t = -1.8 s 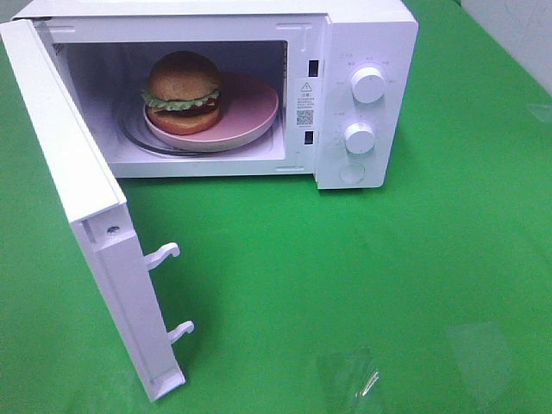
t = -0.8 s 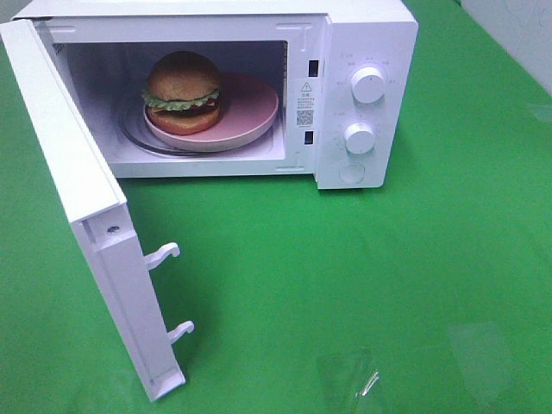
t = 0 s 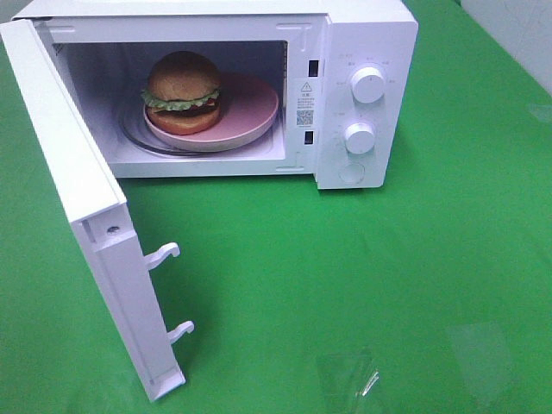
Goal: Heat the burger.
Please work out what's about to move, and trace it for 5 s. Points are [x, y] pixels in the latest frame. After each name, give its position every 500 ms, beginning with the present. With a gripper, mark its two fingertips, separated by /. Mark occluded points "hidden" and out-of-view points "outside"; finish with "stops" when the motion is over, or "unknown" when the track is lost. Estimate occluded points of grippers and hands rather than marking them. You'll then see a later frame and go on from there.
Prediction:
white microwave door: [91, 200] [91, 200] [91, 200] [91, 200] [91, 200] [91, 200] [111, 187] [154, 152] [175, 124] [178, 113] [179, 110]
left gripper: outside outside outside outside outside outside [38, 142]/[34, 196] [97, 122]/[90, 171] [133, 103]/[131, 145] [160, 88]/[167, 121] [205, 87]/[214, 120]

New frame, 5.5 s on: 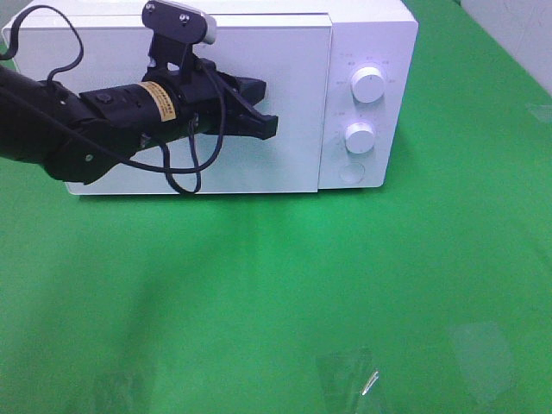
left gripper: [265, 88]/[276, 126] [301, 82]/[319, 115] [354, 110]/[361, 136] [260, 102]/[264, 141] [165, 94]/[168, 146] [89, 88]/[91, 150] outside outside outside outside outside

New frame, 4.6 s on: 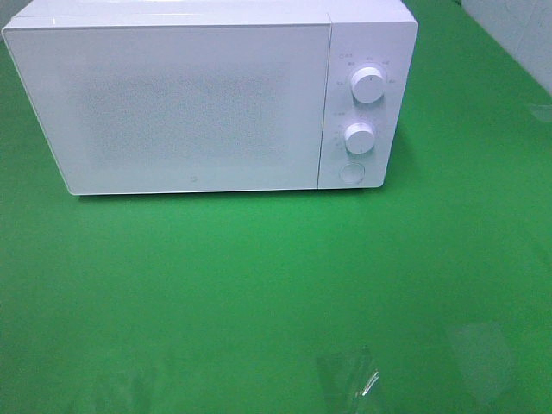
right gripper: outside outside outside outside outside outside outside [495, 63]/[550, 55] [447, 96]/[527, 91] [398, 133]/[474, 132] [351, 140]/[431, 138]

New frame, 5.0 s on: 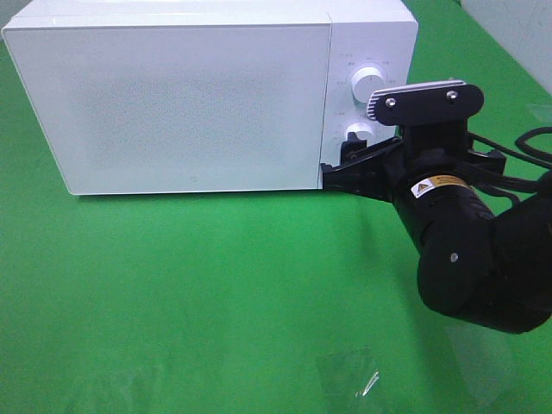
right gripper: [351, 140]/[431, 138] [323, 138]/[398, 136] [323, 138]/[393, 137] [333, 135]/[386, 135] [342, 137]/[374, 139] [345, 133]/[373, 143] [352, 126]/[365, 150] [357, 123]/[358, 154] [356, 123]/[360, 154] [354, 124]/[361, 154] [352, 120]/[366, 155]

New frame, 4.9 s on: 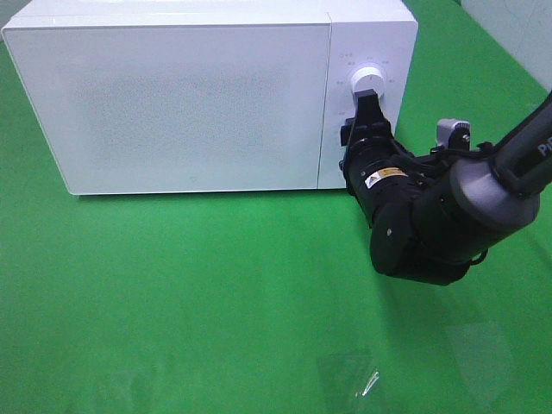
right gripper: [350, 124]/[364, 154] [359, 102]/[373, 159] [341, 112]/[354, 143] [353, 149]/[363, 159] [389, 189]/[398, 182] [498, 229]/[505, 222] outside outside outside outside outside

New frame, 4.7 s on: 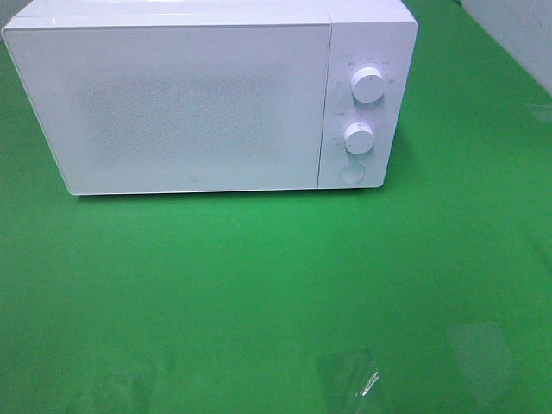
right gripper: outside outside outside [520, 136]/[526, 121] [507, 136]/[513, 122] [469, 156]/[474, 151] [421, 181]/[423, 189] [375, 180]/[377, 189] [369, 180]/[370, 188] [362, 180]/[364, 188] [362, 165]/[363, 174]

